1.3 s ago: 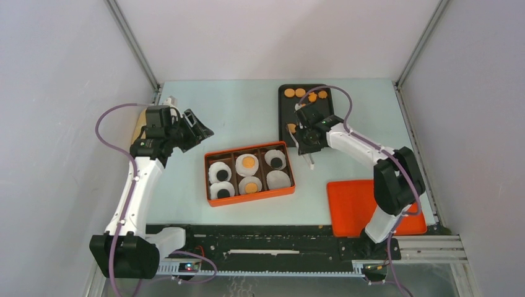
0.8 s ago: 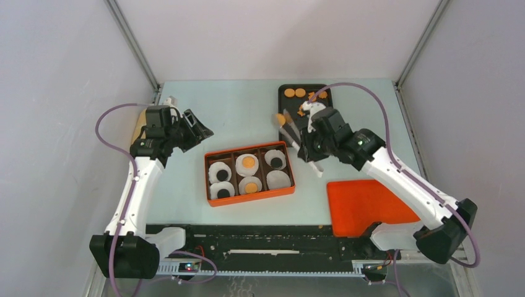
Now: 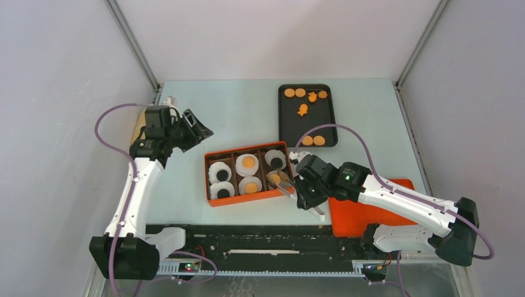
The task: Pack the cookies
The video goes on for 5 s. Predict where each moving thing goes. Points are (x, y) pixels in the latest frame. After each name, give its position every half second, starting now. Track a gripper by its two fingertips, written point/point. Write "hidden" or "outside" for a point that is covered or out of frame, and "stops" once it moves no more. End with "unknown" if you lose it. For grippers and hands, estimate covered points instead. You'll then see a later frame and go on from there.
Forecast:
metal tongs: (294, 194) (297, 187) (300, 180) (308, 166) (338, 123) (351, 120) (358, 125) (362, 124) stops
flat orange lid: (376, 208) (376, 208) (376, 208) (376, 208) (376, 208) (376, 208) (376, 208) (376, 208) (374, 207) (371, 206) (349, 184)
left gripper: (213, 133)/(204, 137) (214, 133)/(205, 137) (214, 133)/(205, 137) (214, 133)/(206, 137) (211, 134)/(205, 138) (211, 135)/(206, 138) (215, 134)/(208, 138) (219, 134)/(211, 138) (222, 134)/(214, 138) (224, 133)/(215, 138) (227, 134)/(218, 138)
right gripper: (301, 208)/(311, 203) (305, 202)/(314, 197) (309, 196)/(317, 191) (315, 182)/(324, 178) (334, 131)/(344, 132) (344, 127)/(355, 129) (347, 131)/(360, 134) (336, 151)/(350, 154) (319, 199)/(331, 197) (320, 205)/(329, 202) (307, 194)/(315, 191)

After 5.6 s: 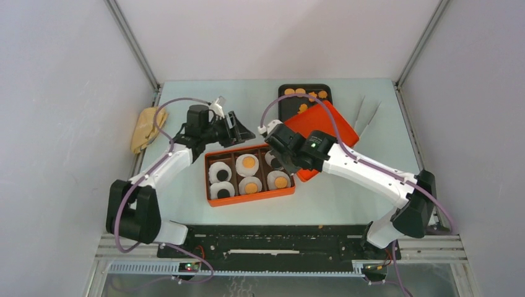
flat orange lid: (317, 140) (298, 146) (303, 142) (298, 145) (295, 145) (312, 137) (295, 129) (273, 151) (257, 162) (249, 163) (249, 167)
left gripper: (255, 136)/(245, 140) (260, 135)/(254, 140) (266, 137)/(259, 141) (271, 137)/(263, 140) (272, 135)/(264, 137) (258, 85)/(244, 91) (224, 105)/(218, 115) (209, 127)/(207, 137) (211, 140)/(210, 149) (209, 149)/(208, 158) (212, 156)/(209, 163)
right gripper: (293, 173)/(299, 168) (279, 180)/(286, 174) (277, 182)/(284, 175) (272, 171)/(279, 166) (275, 164)/(283, 161) (293, 150)/(300, 146) (302, 130)/(310, 132) (294, 139)/(304, 144) (280, 150)/(290, 155) (272, 152)/(282, 158) (273, 158)/(283, 163)

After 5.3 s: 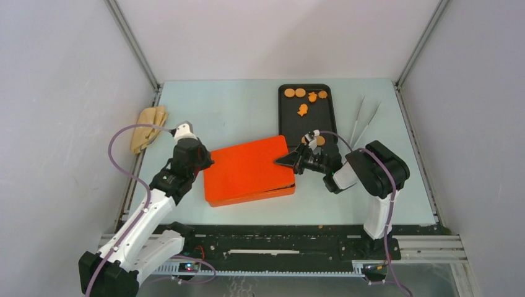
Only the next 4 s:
flat orange lid: (249, 169) (256, 170) (258, 170) (261, 171) stops
orange box with paper cups: (249, 173) (257, 175) (259, 175) stops
left gripper: (213, 160)/(209, 166) (222, 167)/(217, 173) (237, 170)/(232, 177) (245, 165)/(240, 173) (243, 166)/(237, 174) (225, 176)/(221, 185) (218, 184)/(215, 194) stops
right gripper: (274, 161)/(284, 166) (281, 162)/(291, 166) (284, 161)/(294, 166) (299, 156)/(310, 165) (308, 148)/(315, 155) (303, 144)/(310, 149) (296, 154)/(305, 156) (289, 166)/(299, 164) (289, 165)/(300, 164)

